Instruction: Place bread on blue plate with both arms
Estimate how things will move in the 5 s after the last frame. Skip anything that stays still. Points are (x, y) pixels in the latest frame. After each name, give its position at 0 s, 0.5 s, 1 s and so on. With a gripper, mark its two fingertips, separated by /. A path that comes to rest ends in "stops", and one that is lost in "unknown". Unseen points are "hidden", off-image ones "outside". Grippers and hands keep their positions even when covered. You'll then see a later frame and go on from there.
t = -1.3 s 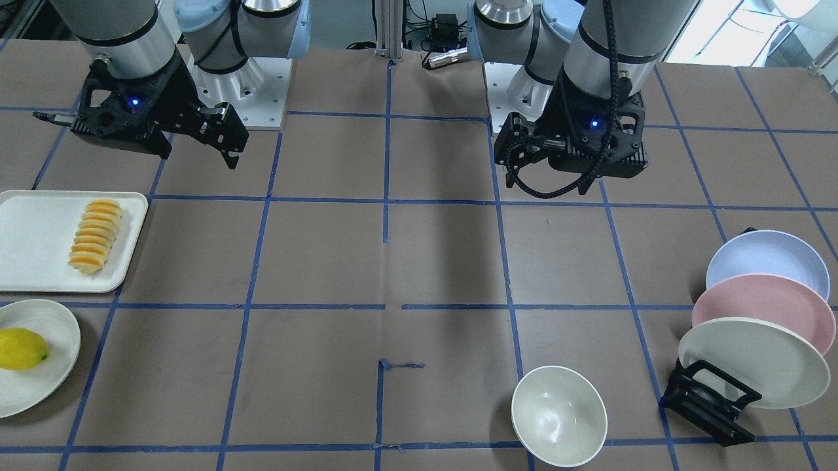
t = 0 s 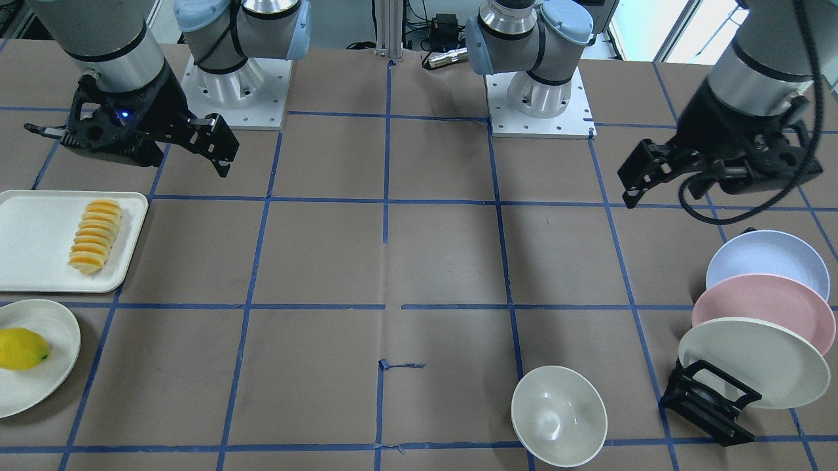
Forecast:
ridged yellow bread loaf: (96, 234) (96, 234) (96, 234) (96, 234) (96, 234) (96, 234) (96, 234) (80, 232) (53, 229) (26, 226) (63, 236)
blue plate: (767, 273) (767, 273) (767, 273) (767, 273) (767, 273) (769, 273) (774, 269) (748, 250) (699, 219) (651, 188) (553, 231)
robot's left gripper: (690, 195)/(630, 204) (799, 189)/(761, 214) outside/(814, 225) (827, 213)/(799, 244) (823, 229)/(800, 258) (811, 238)/(796, 257) (805, 246)/(804, 247) (811, 230)/(811, 230) (788, 176)/(788, 176) (701, 154)/(701, 154) (601, 208)/(601, 208)
robot's right gripper: (223, 173)/(162, 163) (154, 188)/(95, 181) (102, 213)/(46, 210) (79, 233)/(28, 231) (89, 240)/(42, 238) (104, 244)/(60, 243) (112, 242)/(70, 242) (98, 241)/(83, 241) (62, 238)/(52, 238) (26, 233)/(20, 233) (47, 240)/(40, 240)

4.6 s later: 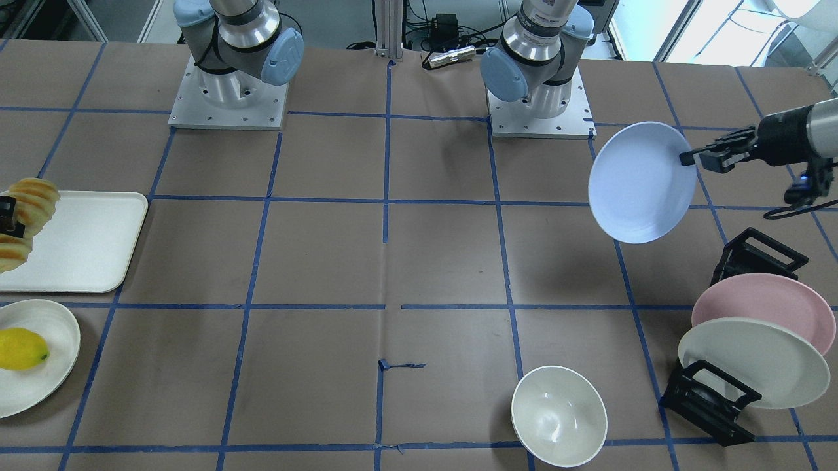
ridged yellow bread loaf: (21, 225) (73, 239) (161, 248) (243, 260) (310, 274) (337, 284) (364, 293) (382, 300) stops
blue plate: (642, 182) (532, 243) (435, 280) (388, 300) (390, 305) stops
robot's left gripper: (682, 160)/(682, 160) (581, 223)/(581, 223) (470, 274)/(470, 274) (435, 284)/(435, 284) (438, 291)/(438, 291) (495, 304)/(459, 309) (569, 264)/(516, 268) (583, 199)/(526, 200) (591, 164)/(533, 166) stops
robot's right gripper: (23, 232)/(16, 233) (64, 245)/(57, 244) (166, 261)/(159, 260) (241, 263)/(234, 263) (311, 281)/(305, 281) (357, 296)/(351, 296) (391, 302)/(385, 302) (394, 299)/(386, 299) (407, 297)/(372, 299) (408, 295)/(364, 297) (360, 272)/(303, 272)

